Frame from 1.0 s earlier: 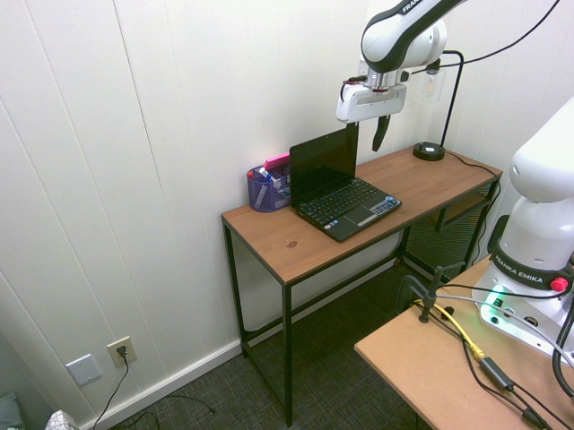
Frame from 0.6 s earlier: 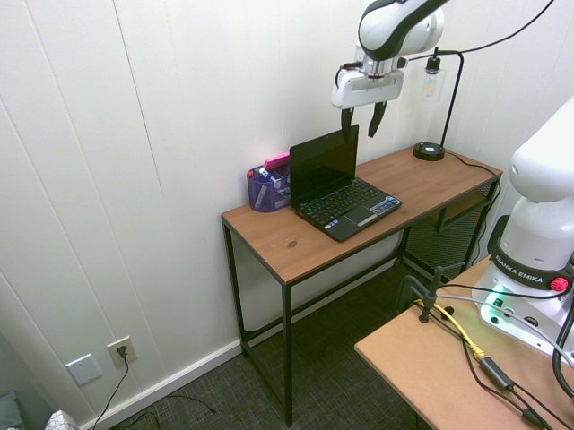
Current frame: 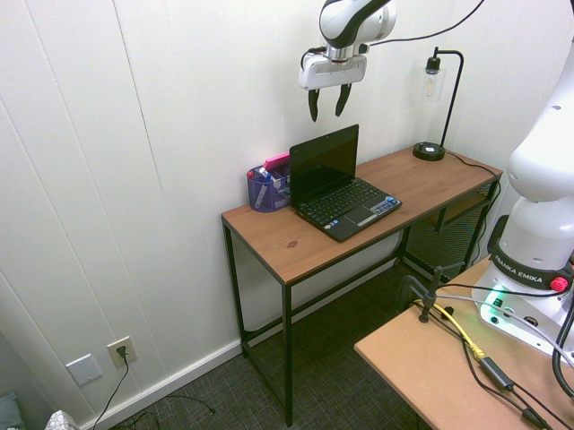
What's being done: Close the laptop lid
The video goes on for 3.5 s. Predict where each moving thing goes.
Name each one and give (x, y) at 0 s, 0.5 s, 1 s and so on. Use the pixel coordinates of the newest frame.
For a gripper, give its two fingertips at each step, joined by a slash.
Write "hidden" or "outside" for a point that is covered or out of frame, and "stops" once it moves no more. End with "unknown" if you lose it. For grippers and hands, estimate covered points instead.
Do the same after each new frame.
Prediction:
black laptop lid: (324, 164) (324, 164) (324, 164) (325, 164) (331, 167) (342, 179) (347, 188) (349, 196)
robot gripper: (315, 122)/(337, 116) (312, 132)/(326, 129) (317, 141)/(324, 139) (323, 149)/(326, 148) (331, 161)/(333, 160) (342, 174)/(345, 173) (350, 186)/(353, 185) (357, 195)/(360, 194)

